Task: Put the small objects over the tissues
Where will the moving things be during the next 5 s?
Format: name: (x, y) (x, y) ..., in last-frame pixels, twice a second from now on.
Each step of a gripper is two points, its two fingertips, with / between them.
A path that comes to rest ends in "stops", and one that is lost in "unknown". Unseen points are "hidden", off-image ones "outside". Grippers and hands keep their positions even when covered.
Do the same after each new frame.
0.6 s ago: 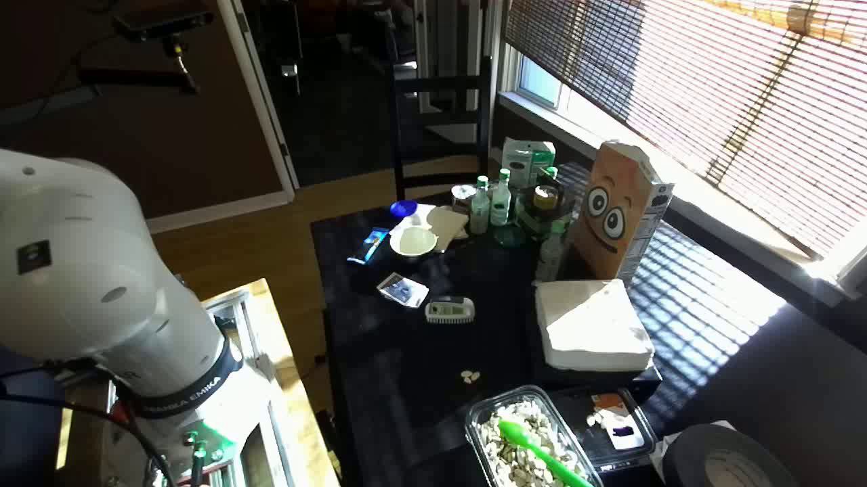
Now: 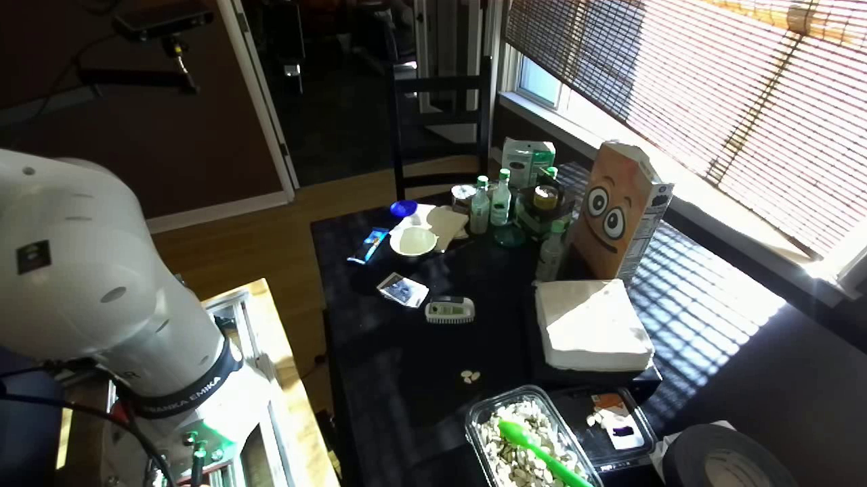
gripper: (296, 93)/(284, 78) (389, 117)/(362, 106) (468, 179)/(433, 164) (501, 223)/(463, 207) (513, 214)/(473, 203) (537, 252)/(495, 244) (562, 272)/(519, 265) (569, 258)/(527, 256) (561, 268)/(522, 268) (565, 284)/(527, 281) (562, 288)/(531, 285)

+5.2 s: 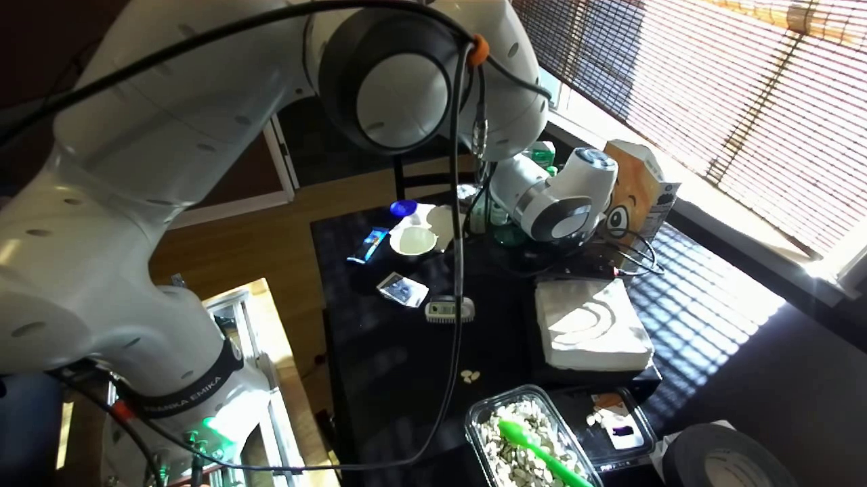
small shiny silver object: (542, 285) (544, 284) (550, 276) (556, 277) (562, 279) (571, 285) (577, 297) (580, 302) (584, 310) stops
gripper: (560, 289)/(530, 286) (550, 292)/(532, 290) (555, 285)/(537, 284) (567, 266)/(548, 266) (571, 265)/(550, 264) (582, 294)/(559, 292) (587, 304)/(563, 302) (593, 309)/(569, 307) (596, 314)/(573, 312) (610, 311)/(566, 305) (593, 252)/(548, 250)

